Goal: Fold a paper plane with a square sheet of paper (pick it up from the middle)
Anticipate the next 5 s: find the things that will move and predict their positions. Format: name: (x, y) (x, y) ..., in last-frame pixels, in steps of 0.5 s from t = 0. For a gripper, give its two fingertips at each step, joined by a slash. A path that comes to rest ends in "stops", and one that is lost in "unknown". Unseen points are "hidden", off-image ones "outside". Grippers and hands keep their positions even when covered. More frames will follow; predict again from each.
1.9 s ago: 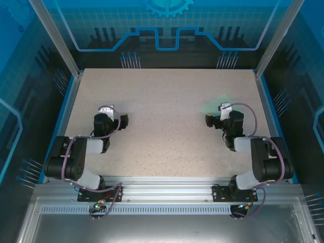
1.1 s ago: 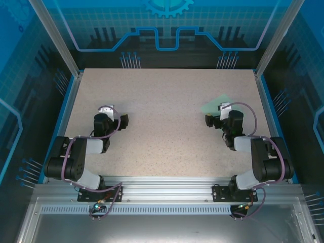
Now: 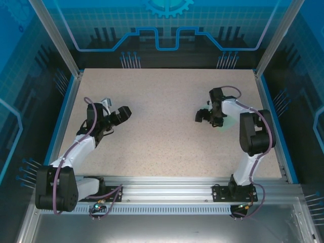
light green square paper sheet: (223, 112) (223, 112) (223, 112) (223, 112) (223, 113) (207, 118) (188, 122) (187, 124) (185, 131) (181, 136) (181, 136)
robot's left gripper: (117, 117)/(129, 110) (123, 120)/(135, 114) (131, 123)/(143, 118) stops
robot's right gripper: (198, 121)/(212, 125) (196, 118)/(211, 121) (202, 119)/(216, 122) (191, 126)/(204, 128) (204, 121)/(217, 125) (187, 128)/(200, 130) (167, 124)/(180, 125) (185, 114)/(197, 115) (188, 129)/(200, 131) (180, 127)/(194, 123) (174, 134)/(188, 127)

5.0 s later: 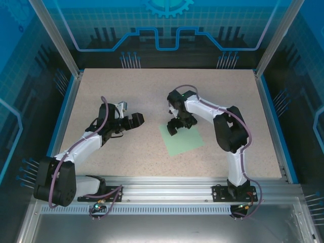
light green square paper sheet: (181, 136) (181, 136) (181, 136) (181, 135) (181, 133) (171, 127) (172, 129) (170, 133) stops
robot's left gripper: (131, 123)/(143, 119) (131, 123)/(143, 119) (131, 123)/(143, 119) (131, 123)/(143, 119) (131, 123)/(143, 119) (130, 124)/(143, 119) (134, 120)/(145, 117) (144, 124)/(155, 121) (148, 124)/(158, 119) (157, 130)/(161, 127) (162, 129)/(162, 129)
robot's right gripper: (174, 134)/(188, 127) (173, 139)/(187, 132) (174, 139)/(186, 134) (176, 138)/(184, 135) (178, 136)/(183, 134) (169, 128)/(174, 127) (173, 127)/(178, 129) (177, 129)/(184, 131) (169, 132)/(177, 134) stops

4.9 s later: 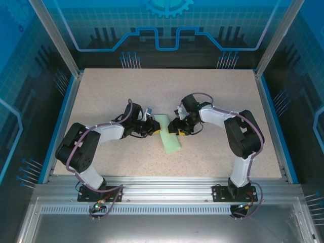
light green square paper sheet: (168, 133) (169, 132) (170, 133) (172, 135) stops
robot's left gripper: (161, 130)/(162, 129) (166, 126)/(166, 126) (170, 127)/(171, 127) (167, 132)/(168, 132) (166, 135)/(168, 133) (164, 134)/(168, 132) (160, 132)/(164, 131) (158, 131)/(161, 130) (165, 132)/(166, 132) (168, 134)/(168, 134) (168, 136)/(168, 136)
robot's right gripper: (169, 133)/(177, 134) (178, 133)/(185, 136) (177, 131)/(184, 135) (174, 132)/(184, 134) (174, 135)/(184, 136) stops

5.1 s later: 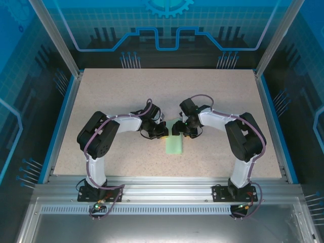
robot's right gripper: (175, 135)/(185, 136) (174, 129)/(178, 130) (175, 137)/(179, 138) (176, 138)/(180, 139) (177, 142)/(181, 143) (174, 143)/(178, 144) (175, 147)/(179, 148) (177, 150)/(180, 151) (177, 152)/(180, 153) (177, 142)/(180, 143) (179, 139)/(182, 141)

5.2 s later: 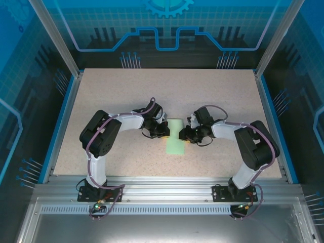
robot's right gripper: (179, 138)/(182, 139) (178, 132)/(181, 134) (178, 125)/(182, 126) (179, 128)/(182, 130) (179, 123)/(183, 125) (179, 117)/(182, 119) (179, 119)/(183, 121) (180, 119)/(183, 121) (180, 124)/(183, 126) (179, 135)/(183, 137) (176, 145)/(180, 146)

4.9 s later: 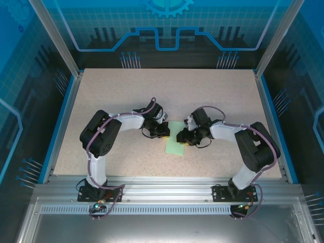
robot's left gripper: (169, 137)/(169, 137) (169, 137)/(169, 137) (169, 137)/(169, 137) (165, 135)/(168, 134) (162, 134)/(166, 132) (163, 135)/(167, 133) (163, 138)/(168, 136) (164, 139)/(168, 137) (167, 138)/(170, 136) (165, 138)/(170, 136) (168, 138)/(171, 136)
robot's right gripper: (177, 141)/(181, 143) (177, 145)/(181, 147) (178, 152)/(182, 153) (179, 135)/(186, 136) (178, 136)/(185, 138) stops

